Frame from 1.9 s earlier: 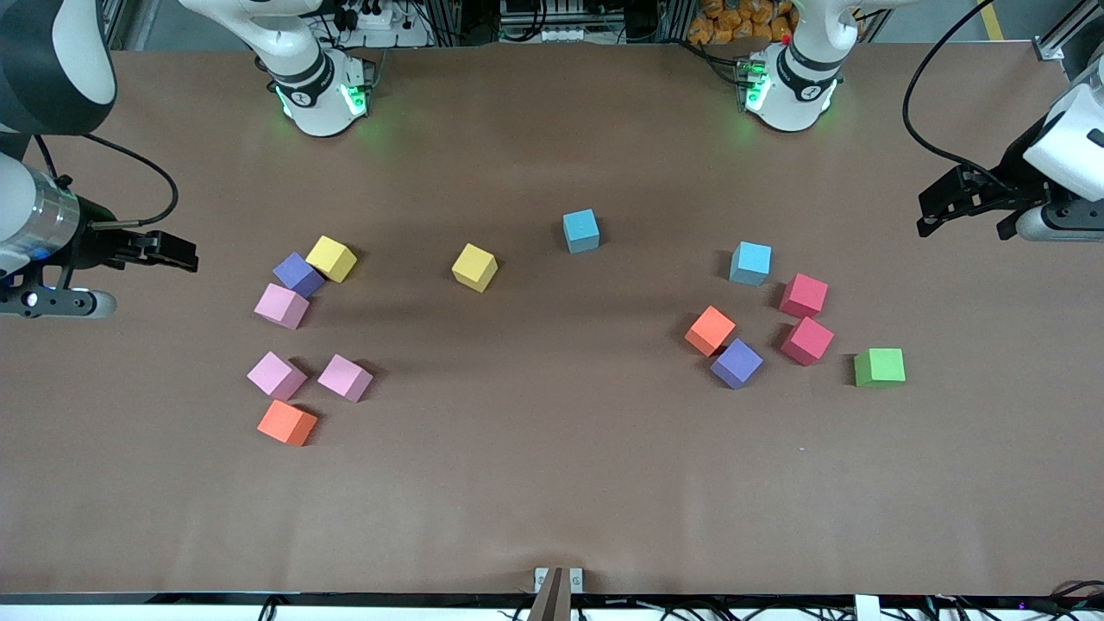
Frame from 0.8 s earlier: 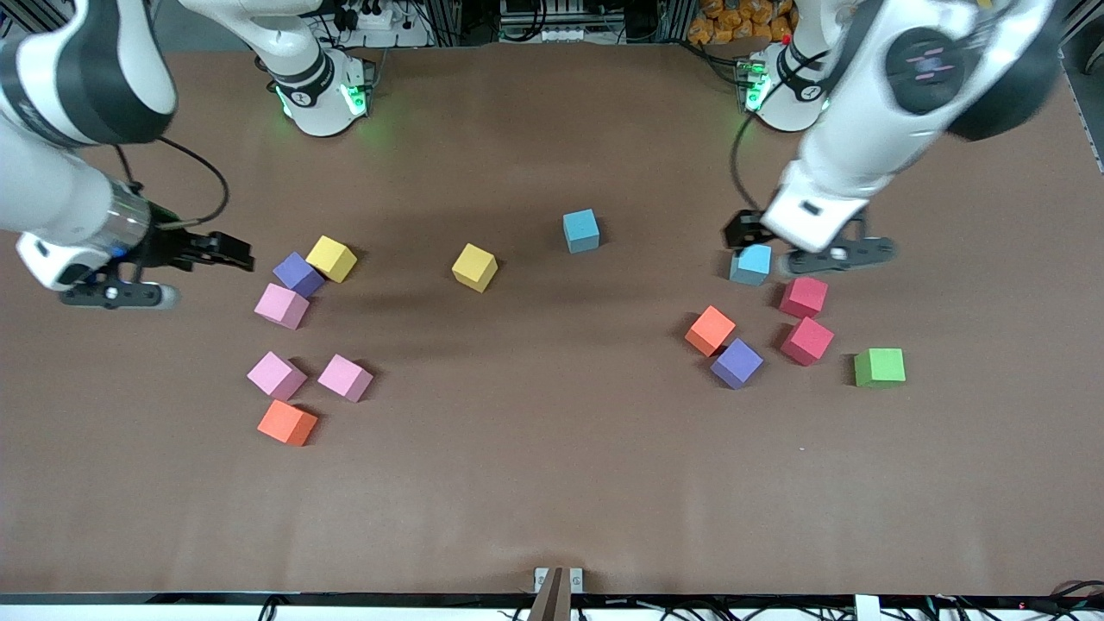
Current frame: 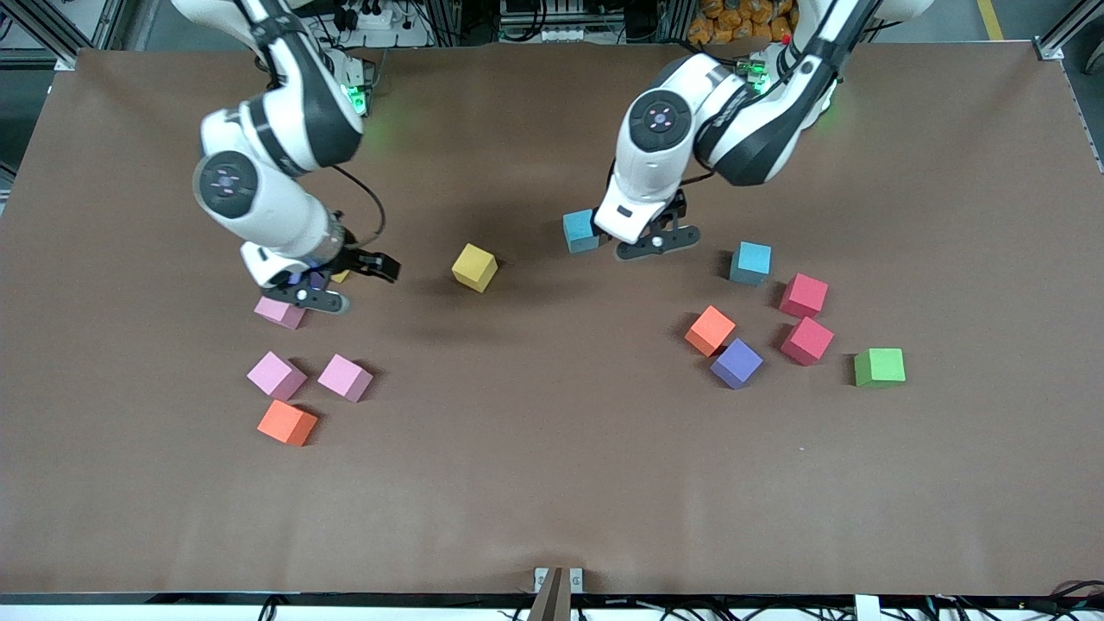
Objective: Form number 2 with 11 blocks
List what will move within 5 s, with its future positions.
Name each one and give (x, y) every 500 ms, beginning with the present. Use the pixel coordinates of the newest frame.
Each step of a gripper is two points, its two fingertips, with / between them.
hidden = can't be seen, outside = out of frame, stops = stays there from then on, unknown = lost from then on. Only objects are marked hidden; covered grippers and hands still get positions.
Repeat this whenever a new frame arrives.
teal block: (581, 229) (581, 229) hidden hidden hidden hidden (559, 162) stops
yellow block: (474, 267) (474, 267) (474, 267) (474, 267) (471, 272) (464, 283) (455, 293) (454, 293) (458, 290) (470, 283) (484, 264)
robot's left gripper: (610, 236)/(659, 224) (581, 237)/(626, 229) (566, 234)/(609, 227) (562, 237)/(604, 230) (563, 235)/(593, 231) (555, 197)/(580, 197) (551, 162)/(576, 163) (544, 159)/(572, 159) (534, 169)/(576, 168) (577, 221)/(622, 210) (678, 306)/(720, 284)
robot's right gripper: (344, 268)/(392, 278) (426, 274)/(463, 295) (451, 267)/(487, 287) (457, 261)/(493, 279) (470, 262)/(493, 273) (466, 267)/(488, 276) (443, 284)/(467, 292) (443, 284)/(466, 291) (443, 285)/(468, 289) (450, 288)/(475, 279) (464, 271)/(479, 249)

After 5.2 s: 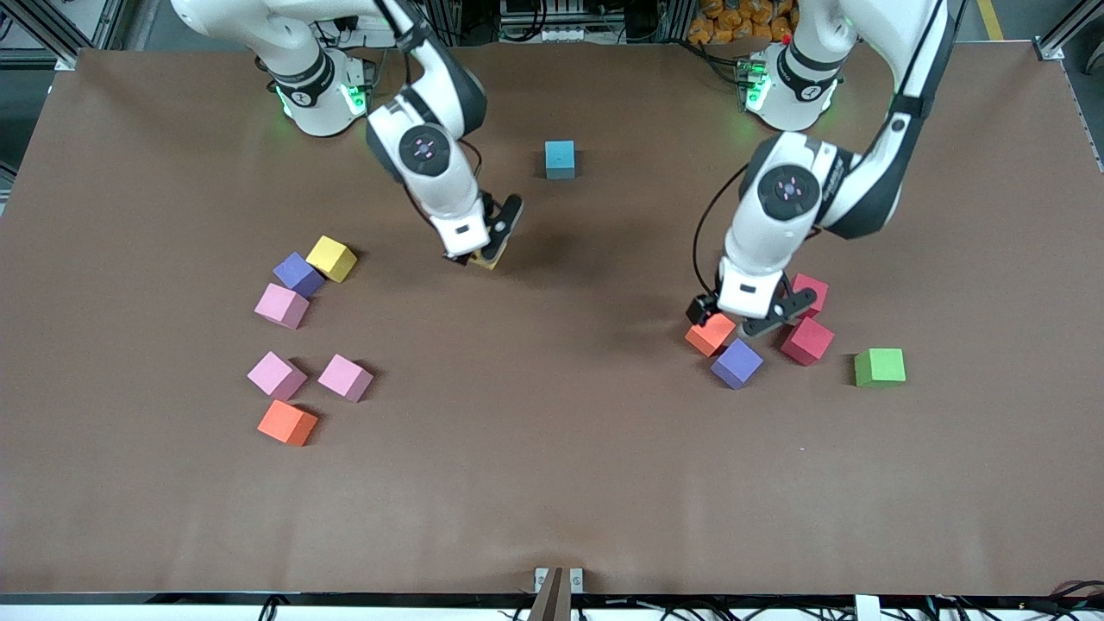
yellow block: (490, 250) (519, 197) (520, 174) (523, 163) stops
orange block: (709, 331) (709, 331) (709, 331) (709, 331) (708, 331) (706, 330) (685, 305) (656, 271) (627, 237) (616, 217) (600, 196)
robot's left gripper: (702, 325)/(743, 302) (713, 353)/(753, 330) (707, 353)/(745, 328) (699, 348)/(735, 323) (694, 347)/(728, 319) (697, 342)/(719, 321) (687, 320)/(703, 297) (661, 276)/(672, 250) (625, 250)/(629, 223) (615, 229)/(617, 203) (599, 210)/(601, 184)
robot's right gripper: (473, 254)/(485, 230) (513, 203)/(516, 179) (511, 187)/(513, 164) (516, 172)/(517, 150) (516, 171)/(518, 149) (517, 170)/(518, 149) (521, 170)/(523, 148) (524, 171)/(526, 150) (524, 173)/(526, 148) (522, 180)/(527, 145) (514, 183)/(520, 147)

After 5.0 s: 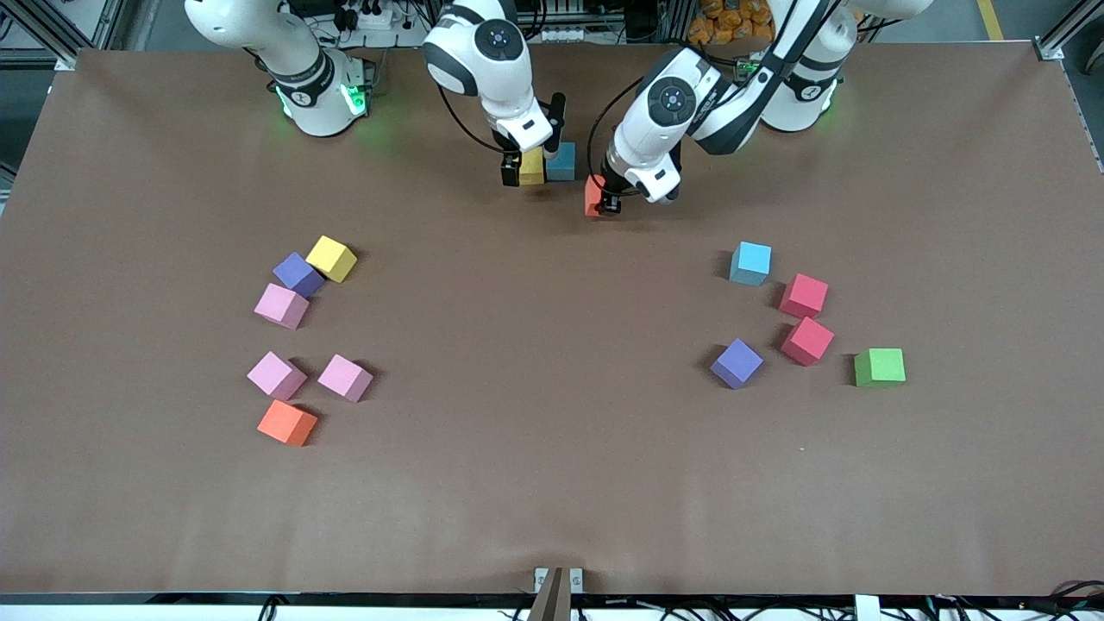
orange block: (600, 197) (593, 182) (593, 166) stops
robot's left gripper: (600, 210)/(601, 184) (592, 194)/(594, 168) (590, 179)/(593, 154) (592, 177)/(596, 152) (591, 175)/(595, 151) (591, 175)/(594, 150) (590, 175)/(593, 150) (590, 178)/(593, 146) (588, 182)/(592, 143) (575, 187)/(579, 148) (606, 210)/(617, 167)
robot's right gripper: (514, 183)/(521, 147) (502, 187)/(511, 149) (445, 229)/(470, 191) (353, 292)/(393, 258) (322, 346)/(363, 312) (312, 390)/(347, 353) (326, 394)/(359, 357) (325, 398)/(357, 362) (322, 401)/(353, 364) (331, 394)/(350, 372) (339, 390)/(359, 368)

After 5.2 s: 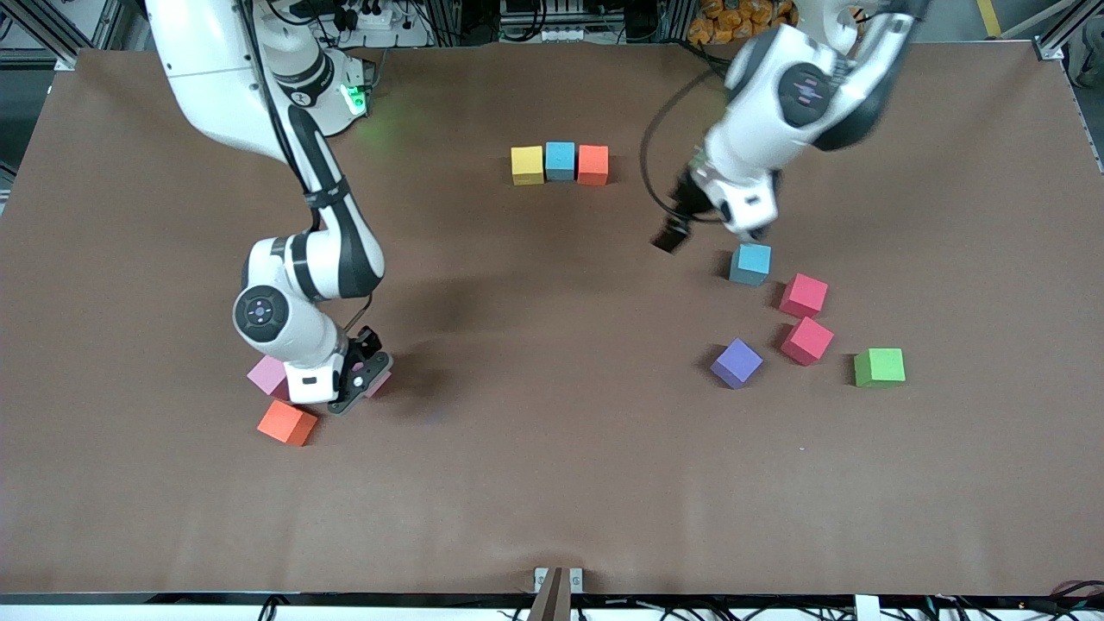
pink block: (364, 374) (421, 337) (506, 284) (550, 243) (576, 210) (583, 198) (586, 194) stops
light blue block: (750, 262) (750, 262) (750, 262) (750, 262) (750, 262) (750, 262) (750, 262) (748, 263) (745, 264) (725, 273) (700, 271)
robot's left gripper: (653, 242)/(668, 199) (745, 273)/(784, 247) (768, 262)/(818, 260) (755, 260)/(803, 265) (740, 257)/(786, 264) (732, 262)/(777, 270) (731, 259)/(775, 266) (733, 260)/(771, 265) (733, 265)/(761, 266) (712, 272)/(740, 272) (692, 274)/(719, 273)
robot's right gripper: (351, 383)/(371, 362) (408, 348)/(432, 332) (484, 295)/(511, 287) (537, 242)/(564, 240) (566, 202)/(592, 203) (571, 192)/(596, 195) (574, 190)/(598, 193) (575, 189)/(599, 193) (573, 188)/(603, 192) (574, 191)/(615, 197) (542, 230)/(587, 232)

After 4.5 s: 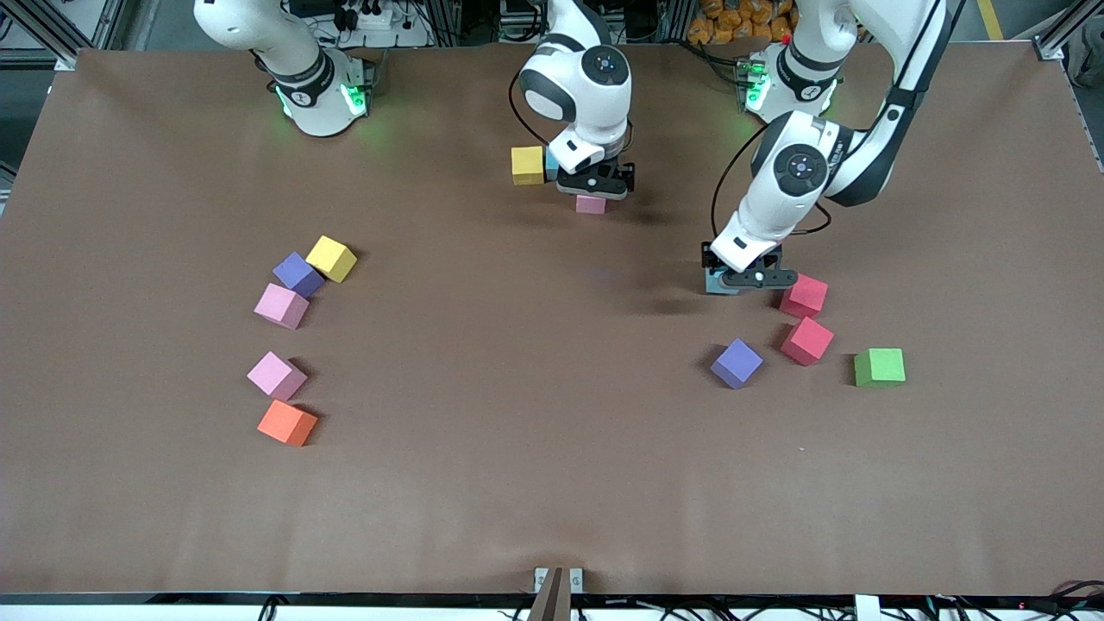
light blue block: (724, 273) (700, 271) (676, 270) (653, 268) (633, 258) (614, 248) (603, 237) (600, 233) (597, 228) (594, 225) (591, 221)
orange block: (286, 423) (286, 423) (286, 423) (286, 423) (286, 423) (286, 423) (286, 423) (294, 425) (302, 427) (318, 423) (340, 408)
robot's left gripper: (712, 272)/(740, 272) (692, 274)/(719, 273) (671, 275)/(698, 272) (637, 268)/(664, 264) (617, 259)/(644, 254) (603, 247)/(630, 243) (589, 232)/(617, 230) (585, 227)/(612, 225) (582, 225)/(609, 223) stops
robot's right gripper: (574, 191)/(615, 197) (542, 230)/(587, 232) (456, 308)/(504, 302) (355, 368)/(402, 350) (285, 405)/(327, 374) (260, 429)/(298, 393) (267, 439)/(301, 402) (268, 444)/(302, 407) (283, 442)/(304, 419) (307, 438)/(328, 417) (329, 420)/(350, 399)

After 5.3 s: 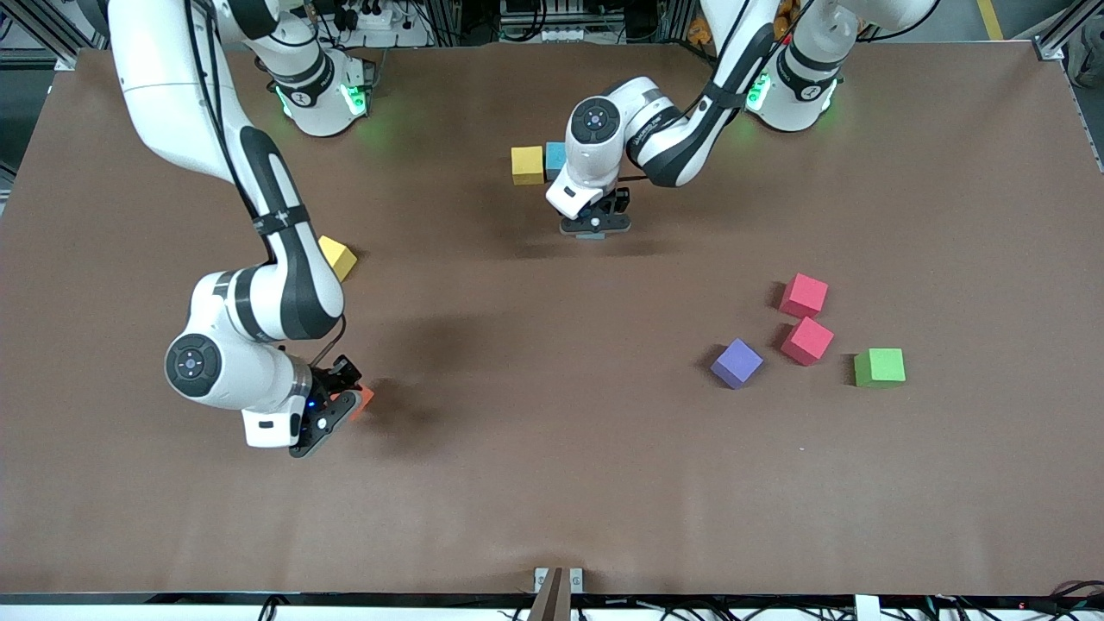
orange block: (348, 397) (379, 360) (435, 312) (484, 274) (524, 241) (537, 225) (546, 221) (554, 221) stops
purple block: (737, 362) (737, 362) (737, 362) (737, 362) (737, 362) (737, 362) (737, 362) (734, 363) (719, 366) (699, 361) (687, 347)
robot's left gripper: (574, 218)/(604, 216) (565, 219)/(607, 214) (596, 255)/(641, 244) (692, 326)/(733, 303) (740, 365)/(779, 338) (731, 378)/(767, 349) (726, 376)/(761, 346) (729, 374)/(756, 350) (717, 376)/(737, 359) (693, 373)/(710, 352) (681, 357)/(697, 335)
robot's right gripper: (336, 409)/(356, 388) (373, 377)/(393, 355) (421, 335)/(438, 312) (482, 288)/(494, 264) (524, 249)/(529, 226) (540, 233)/(545, 210) (546, 231)/(550, 209) (555, 233)/(560, 211) (560, 232)/(565, 211) (564, 229)/(568, 207) (560, 235)/(568, 201)

